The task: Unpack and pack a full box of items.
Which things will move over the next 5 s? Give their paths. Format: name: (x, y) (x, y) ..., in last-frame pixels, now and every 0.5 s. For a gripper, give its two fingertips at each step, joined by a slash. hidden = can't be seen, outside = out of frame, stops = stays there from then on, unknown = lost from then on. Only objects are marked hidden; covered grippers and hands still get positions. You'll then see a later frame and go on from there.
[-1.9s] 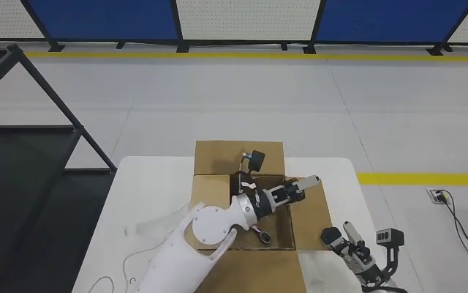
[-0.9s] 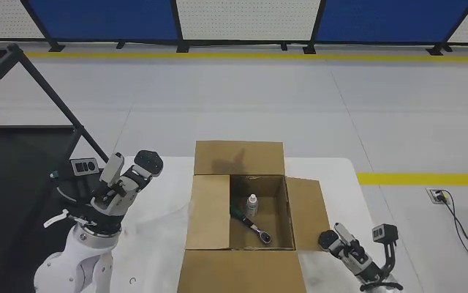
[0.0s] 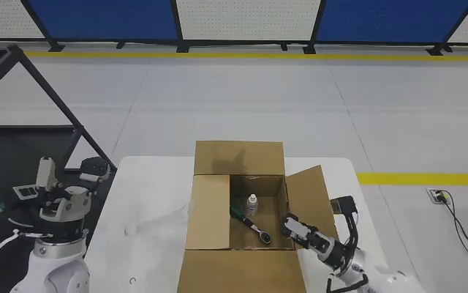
robot's left gripper: (101, 159)/(43, 160) (61, 178)/outside (79, 184)/(23, 184) (78, 190)/(25, 190) (99, 202)/(55, 199) (131, 204)/(90, 197) (143, 211)/(111, 199) (145, 211)/(108, 199) (152, 216)/(126, 201) (158, 215)/(136, 198) (160, 214)/(140, 196)
robot's right gripper: (288, 222)/(282, 221) (238, 220)/(250, 219) (213, 221)/(229, 226) (188, 216)/(198, 218) (157, 218)/(171, 220) (154, 219)/(171, 223) (159, 219)/(174, 222) (162, 222)/(176, 228) (167, 216)/(179, 221) (212, 196)/(218, 197) (288, 182)/(290, 189)

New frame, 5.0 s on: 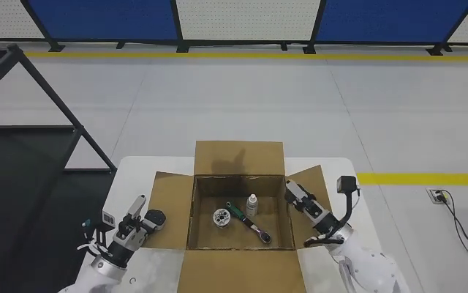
small white bottle: (252, 206) (252, 206) (252, 206) (252, 206) (252, 206) (252, 206) (252, 206) (251, 205) (268, 197) (312, 182) (346, 192)
robot's left gripper: (160, 214)/(140, 196) (162, 216)/(144, 197) (165, 220)/(149, 201) (162, 215)/(144, 198) (144, 199)/(106, 188) (143, 198)/(101, 187) (130, 195)/(75, 185) (126, 197)/(71, 188) (129, 195)/(76, 184) (144, 195)/(98, 181) (151, 194)/(107, 179)
robot's right gripper: (288, 182)/(290, 189) (305, 189)/(305, 201) (306, 195)/(306, 209) (303, 194)/(303, 204) (239, 209)/(253, 205) (234, 210)/(253, 206) (228, 210)/(267, 197) (235, 206)/(266, 197) (241, 189)/(248, 187) (297, 175)/(306, 173) (359, 183)/(368, 185)

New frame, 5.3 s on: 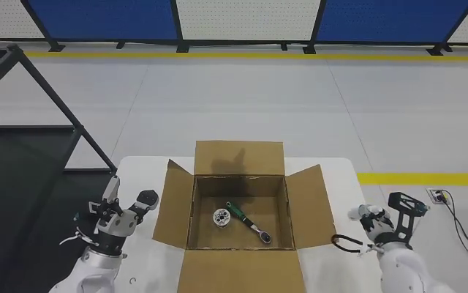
small white bottle: (362, 212) (365, 227) (364, 229) (364, 229) hidden (364, 229) stops
round silver metal part: (222, 218) (222, 218) (222, 218) (222, 218) (222, 218) (221, 218) (221, 218) (222, 215) (227, 203) (258, 187) (322, 184)
robot's left gripper: (154, 193)/(112, 177) (156, 193)/(115, 176) (154, 192)/(113, 176) (153, 193)/(111, 177) (138, 194)/(90, 182) (120, 197)/(64, 188) (126, 195)/(73, 184) (123, 196)/(69, 185) (125, 196)/(71, 185) (134, 194)/(84, 182) (144, 193)/(98, 179)
robot's right gripper: (365, 207)/(373, 210) (364, 222)/(372, 226) (355, 218)/(381, 232) (349, 191)/(395, 210) (256, 190)/(307, 173) (212, 213)/(250, 193) (203, 230)/(238, 210) (205, 227)/(237, 209) (213, 208)/(227, 201) (237, 187)/(255, 179) (318, 176)/(340, 176)

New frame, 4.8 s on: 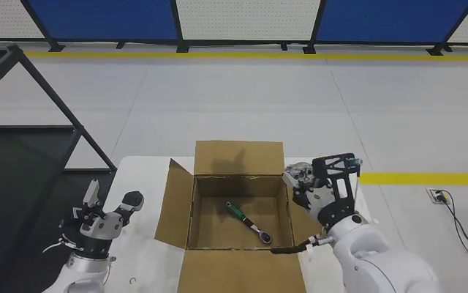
round silver metal part: (300, 174) (356, 199) (352, 221) (347, 239) (341, 239) (339, 240) (338, 242) (338, 242) (338, 242) hidden hidden
robot's left gripper: (139, 194)/(91, 181) (150, 191)/(106, 175) (154, 190)/(112, 174) (153, 191)/(111, 175) (151, 192)/(108, 176) (149, 192)/(106, 177) (149, 192)/(105, 177) (151, 192)/(108, 176) (141, 192)/(93, 180) (121, 198)/(65, 190) (120, 198)/(65, 189)
robot's right gripper: (287, 173)/(307, 169) (344, 194)/(364, 198) (347, 228)/(364, 231) (335, 237)/(352, 240) (330, 236)/(347, 240) (327, 235)/(349, 241) (321, 234)/(362, 244) (348, 214)/(387, 221) (250, 232)/(291, 201) (224, 214)/(258, 195) (232, 225)/(264, 206)

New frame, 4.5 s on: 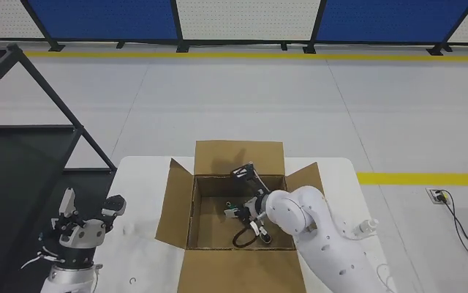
green-handled ratchet wrench: (249, 223) (249, 223) (249, 223) (248, 222) (244, 213) (255, 197) (277, 181) (343, 188) (344, 222) (331, 242) (321, 250)
robot's left gripper: (121, 198)/(65, 190) (120, 198)/(65, 189) (122, 197)/(67, 187) (121, 196)/(66, 187) (120, 196)/(66, 187) (126, 195)/(73, 185) (136, 194)/(85, 182) (144, 192)/(97, 178) (151, 191)/(107, 175) stops
robot's right gripper: (224, 214)/(258, 195) (232, 225)/(264, 206) (239, 225)/(257, 213) (242, 226)/(253, 218) (241, 214)/(242, 213) (239, 201)/(240, 200) (272, 180)/(273, 180) (336, 186)/(338, 185) (358, 225)/(359, 226) (325, 241)/(326, 241) (314, 251)/(315, 251)

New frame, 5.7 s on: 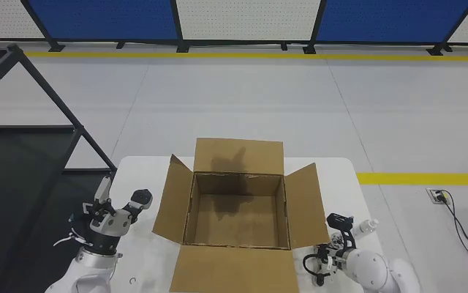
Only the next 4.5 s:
brown cardboard box: (238, 211) (238, 211) (238, 211) (236, 211) (228, 210) (220, 209) stops
robot's left gripper: (148, 192)/(103, 178) (147, 193)/(101, 178) (147, 192)/(101, 177) (142, 192)/(95, 179) (140, 193)/(92, 180) (138, 193)/(89, 181) (143, 192)/(96, 178) (145, 191)/(99, 177) (145, 191)/(99, 176) (140, 191)/(93, 178)
robot's right gripper: (318, 251)/(319, 251) (310, 245)/(328, 251) (307, 235)/(326, 240) (289, 224)/(306, 227) (275, 223)/(295, 225) (272, 220)/(304, 221) (290, 229)/(328, 233) (291, 236)/(330, 239) (299, 252)/(328, 251) (306, 248)/(326, 249)

